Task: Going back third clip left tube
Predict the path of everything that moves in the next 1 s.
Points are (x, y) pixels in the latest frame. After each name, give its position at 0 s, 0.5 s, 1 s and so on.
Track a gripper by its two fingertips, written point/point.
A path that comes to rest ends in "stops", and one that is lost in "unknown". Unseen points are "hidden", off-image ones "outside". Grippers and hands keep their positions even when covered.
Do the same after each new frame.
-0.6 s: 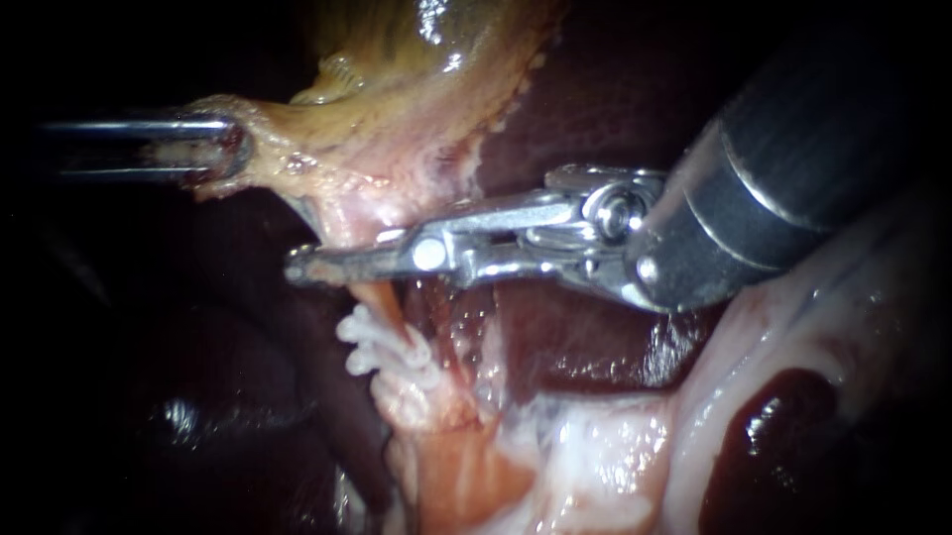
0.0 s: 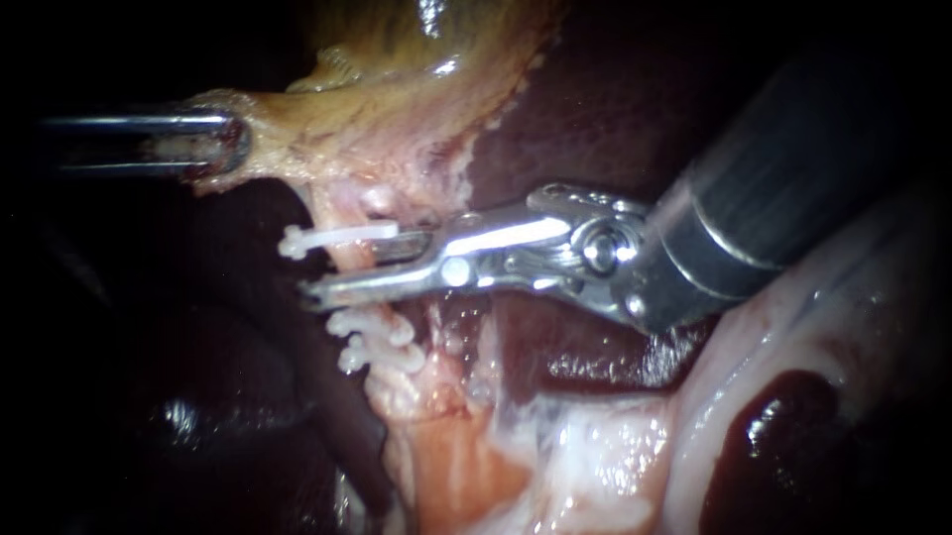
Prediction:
right gripper: (295, 244)/(302, 296) (463, 233)/(466, 324) (586, 247)/(591, 346)

